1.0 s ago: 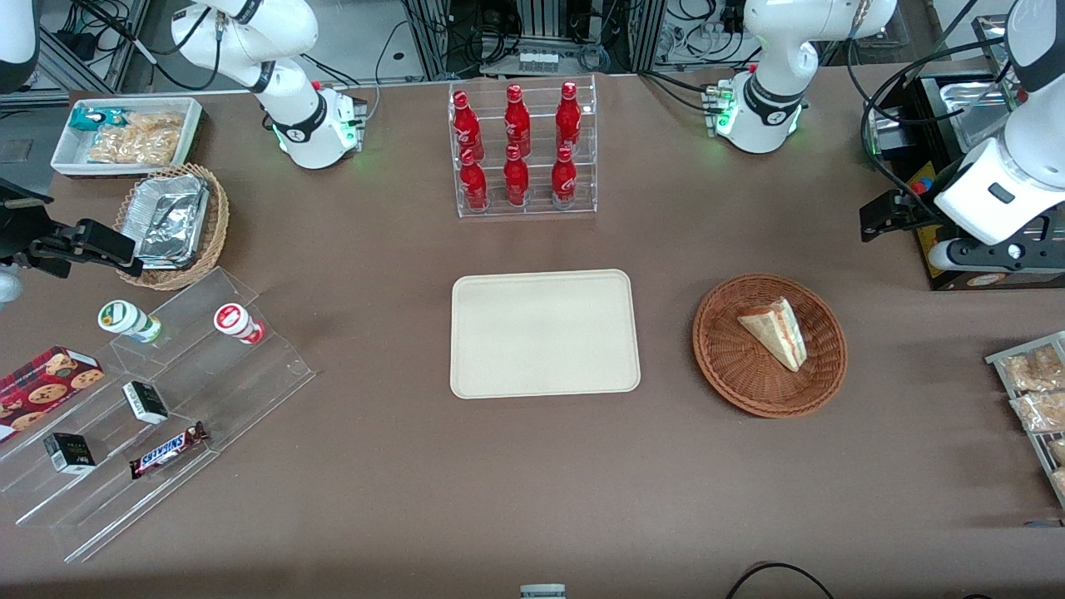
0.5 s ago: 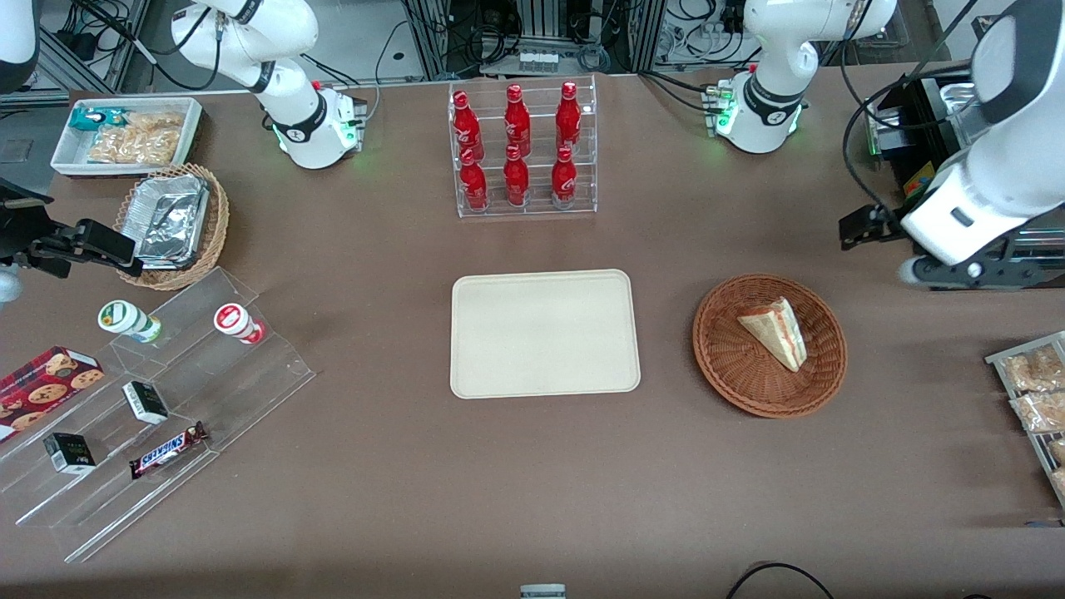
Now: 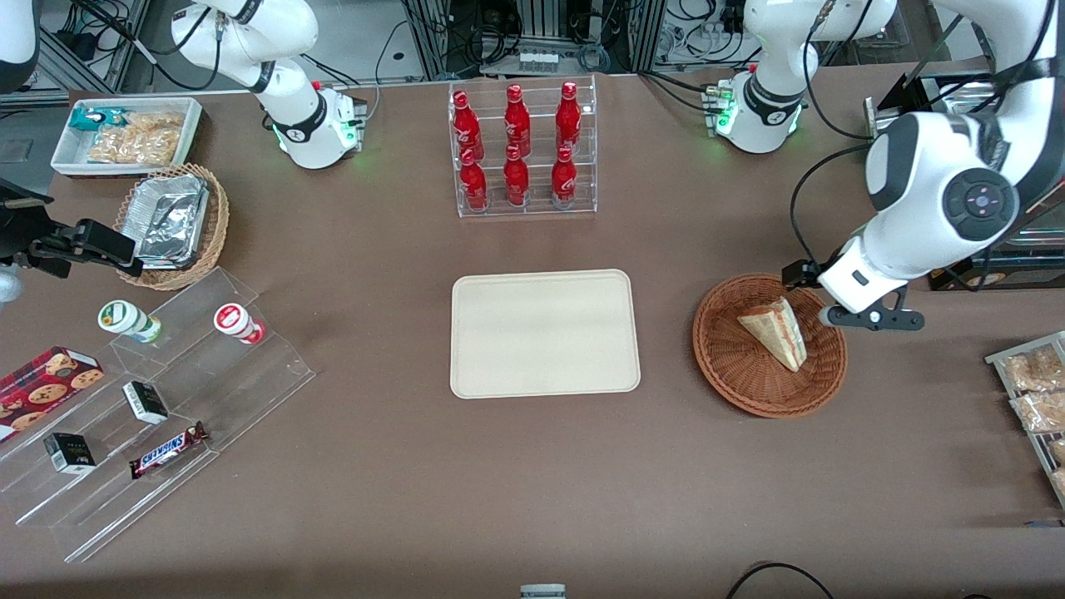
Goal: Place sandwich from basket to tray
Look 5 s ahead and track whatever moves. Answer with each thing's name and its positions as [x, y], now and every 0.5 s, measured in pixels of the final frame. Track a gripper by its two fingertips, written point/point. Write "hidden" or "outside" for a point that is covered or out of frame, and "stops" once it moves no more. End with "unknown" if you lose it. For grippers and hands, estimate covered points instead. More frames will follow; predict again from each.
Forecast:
triangular wrapped sandwich: [775, 331] [776, 333] [777, 335] [777, 337] [755, 340] [658, 347] [593, 341] [553, 327] stops
gripper: [792, 287]/[845, 290] [778, 305]/[824, 296] [769, 324]/[798, 298] [770, 328]/[785, 312] [764, 327]/[770, 323] [661, 326]/[668, 325] [568, 317]/[576, 316] [547, 308]/[554, 307] [531, 316]/[556, 312] [564, 327]/[611, 313] [666, 335]/[718, 324]

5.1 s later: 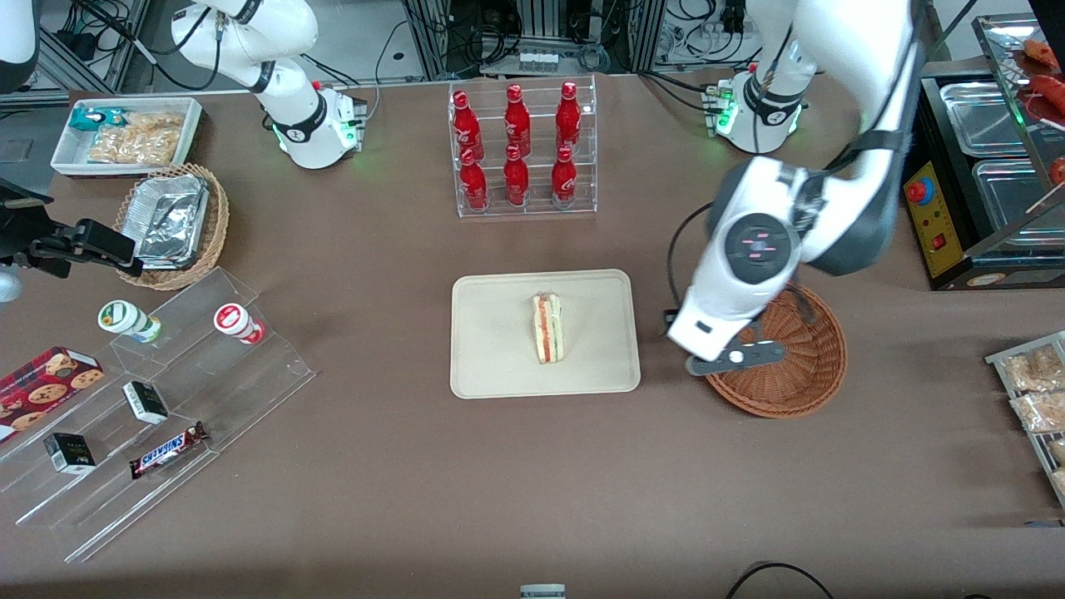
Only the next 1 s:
gripper: [678, 332]/[731, 322] [780, 302]/[839, 301] [855, 263]/[920, 262]

